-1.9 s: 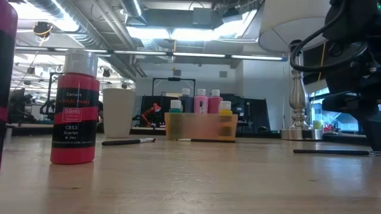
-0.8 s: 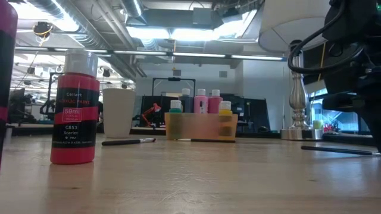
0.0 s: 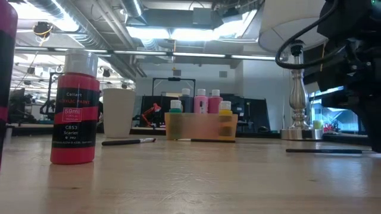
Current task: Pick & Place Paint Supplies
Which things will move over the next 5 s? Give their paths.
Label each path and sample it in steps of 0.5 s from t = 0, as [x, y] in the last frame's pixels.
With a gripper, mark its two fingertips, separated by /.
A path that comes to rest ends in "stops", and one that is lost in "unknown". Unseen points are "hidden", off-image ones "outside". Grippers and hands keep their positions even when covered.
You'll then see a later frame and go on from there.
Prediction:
thin black paintbrush: [334, 151] [326, 140] [287, 133] [270, 132] [259, 128] [241, 122] [218, 83] [189, 22] [185, 18] [181, 14] [177, 11]
black paintbrush with silver ferrule: [205, 140] [205, 140] [205, 140] [205, 140] [202, 141] [197, 142] [189, 144] [182, 146] [177, 148] [179, 147] [181, 146]
robot's left gripper: outside outside outside outside outside outside outside outside outside outside outside/[160, 8]
robot's right gripper: outside [355, 140]/[355, 140] [301, 124]/[301, 124] [294, 123]/[294, 123] [291, 136]/[291, 136] [269, 129]/[269, 129] [241, 90]/[241, 90] [215, 34]/[215, 34] [213, 32]/[213, 32] [205, 29]/[205, 29] [191, 18]/[191, 18]

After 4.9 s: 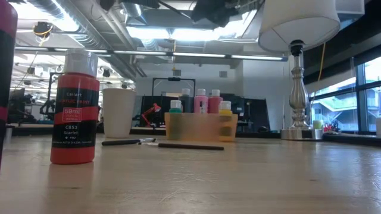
thin black paintbrush: [177, 11] [176, 10] [174, 8] [173, 8] [170, 8] [166, 7] hidden hidden [110, 26] [113, 37] [121, 44]
robot's left gripper: outside/[158, 5] outside/[162, 14] outside/[162, 9] [164, 5]/[163, 7] [163, 8]/[163, 8] [162, 9]/[161, 9] outside outside [116, 27]/[116, 26] [120, 36]/[120, 35] [128, 41]/[128, 41]
robot's right gripper: [193, 19]/[193, 19] [187, 15]/[187, 15] [187, 15]/[187, 15] [187, 14]/[187, 14] [186, 14]/[187, 16] outside outside outside outside outside outside

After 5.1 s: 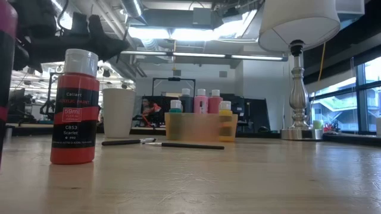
thin black paintbrush: [123, 45] [126, 53] [128, 61] [129, 70] [129, 70] [129, 71] [130, 75] [130, 76] hidden hidden hidden
robot's left gripper: [129, 43]/[129, 43] [133, 54]/[133, 54] [136, 64]/[136, 64] [136, 71]/[136, 71] [136, 71]/[136, 71] [136, 74]/[137, 73] [135, 78]/[136, 78] [135, 80]/[135, 79] [134, 79]/[136, 77] [135, 61]/[137, 57] [134, 3]/outside

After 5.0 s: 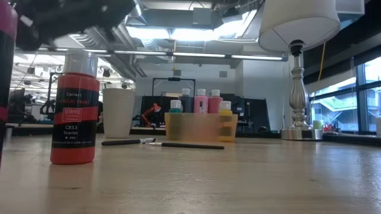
robot's left gripper: [134, 3]/outside outside outside outside outside outside outside outside outside outside outside

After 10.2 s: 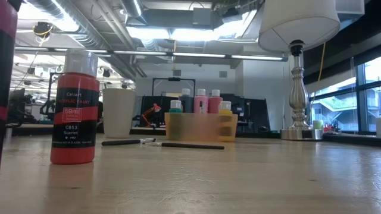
blue paint bottle: hidden hidden hidden hidden hidden hidden hidden [12, 12] [138, 14] [154, 42] [171, 69]
robot's left gripper: outside outside outside outside outside outside outside outside outside [164, 21]/[162, 20] [177, 57]/[175, 56]

